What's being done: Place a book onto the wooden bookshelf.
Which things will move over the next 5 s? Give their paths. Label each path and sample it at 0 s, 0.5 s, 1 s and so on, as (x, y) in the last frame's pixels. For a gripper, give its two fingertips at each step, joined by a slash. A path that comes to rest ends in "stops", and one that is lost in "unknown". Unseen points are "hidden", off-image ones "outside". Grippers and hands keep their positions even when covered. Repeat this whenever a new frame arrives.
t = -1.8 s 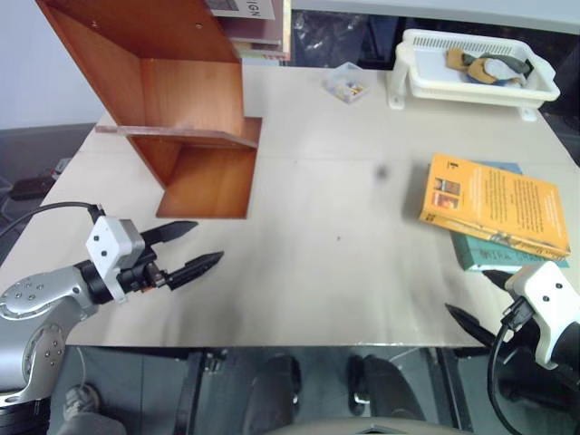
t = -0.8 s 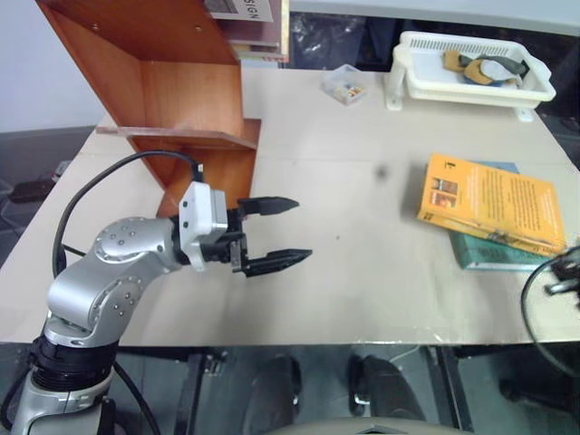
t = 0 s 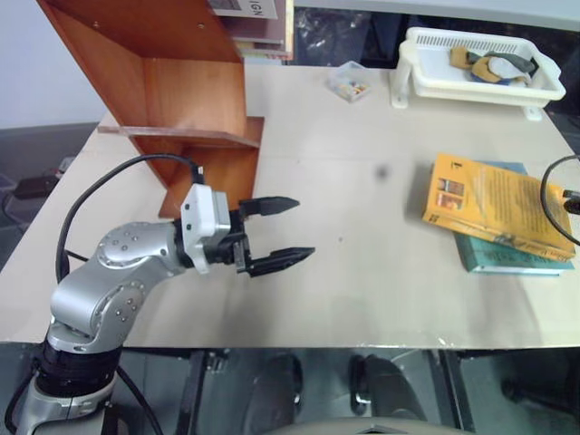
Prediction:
orange book: (495, 204) (495, 204) (495, 204) (493, 203) (491, 202) (481, 201) (468, 200) (437, 197) (404, 194) (370, 190) (372, 183)
teal book: (498, 216) (498, 216) (498, 216) (498, 216) (498, 216) (489, 214) (476, 212) (449, 209) (418, 206) (388, 202) (391, 202)
left gripper: (300, 202)/(315, 249) (300, 204)/(315, 251) (300, 207)/(315, 254) (300, 209)/(315, 255) (301, 210)/(317, 255) (298, 210)/(315, 254) (295, 209)/(312, 252) (293, 211)/(310, 254) (289, 214)/(307, 257) (285, 217)/(303, 259) (272, 225)/(289, 267)
right gripper: (564, 207)/(566, 200) (552, 217)/(555, 211) (541, 227)/(544, 222) outside outside outside (531, 230)/(533, 225) (500, 222)/(502, 217) (460, 212)/(463, 208) (421, 202)/(425, 199) (350, 204)/(354, 201)

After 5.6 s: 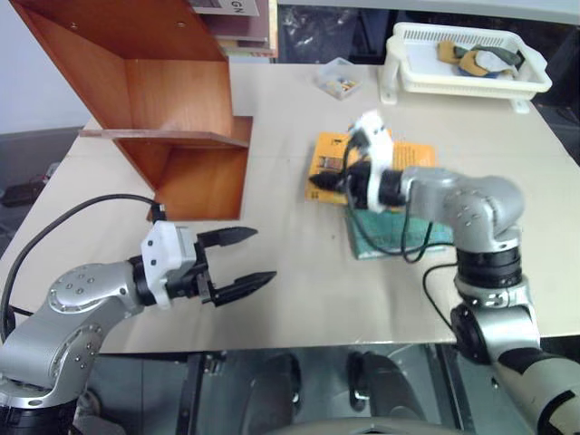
orange book: (372, 172) (369, 172) (363, 173) (358, 178) (358, 185) (358, 187) (362, 188) (362, 188) (366, 188) (356, 180) (390, 144)
left gripper: (258, 231)/(277, 273) (266, 232)/(285, 273) (264, 233)/(284, 273) (267, 228)/(288, 268) (278, 219)/(301, 255) (287, 214)/(309, 243) (322, 204)/(322, 218) (347, 193)/(339, 214) (347, 193)/(343, 212) (332, 188)/(329, 202) (347, 165)/(341, 160)
right gripper: (308, 179)/(312, 177) (380, 150)/(384, 143) (413, 152)/(416, 142) (416, 157)/(414, 149) (422, 165)/(430, 155) (407, 244)/(436, 215) (405, 254)/(445, 218) (407, 242)/(452, 206) (410, 236)/(457, 199) (406, 228)/(454, 191) (393, 217)/(439, 181)

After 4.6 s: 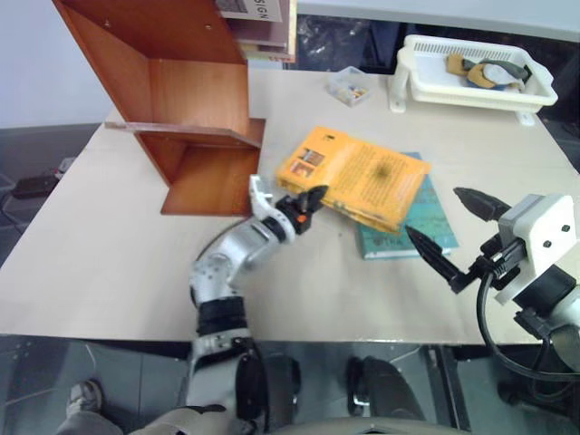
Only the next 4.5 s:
orange book: (353, 179) (400, 135) (391, 86) (261, 64) (200, 63) (157, 60) (138, 99) (158, 122) (170, 129) (174, 124)
teal book: (401, 205) (401, 205) (401, 205) (399, 204) (387, 201) (381, 201) (376, 200) (379, 201) (384, 203) (387, 202)
left gripper: (328, 187)/(325, 200) (352, 160)/(344, 150) (314, 85)/(316, 62) (210, 71)/(206, 47) (157, 66)/(154, 46) (120, 61)/(118, 42) (113, 100)/(111, 82) (150, 133)/(148, 111) (188, 144)/(172, 104) (212, 143)/(178, 85)
right gripper: (405, 227)/(453, 189) (391, 215)/(435, 179) (379, 214)/(418, 176) (380, 211)/(413, 168) (378, 202)/(409, 158) (373, 203)/(403, 158) (370, 204)/(399, 159) (370, 208)/(397, 161) (377, 213)/(401, 166) (384, 214)/(408, 166)

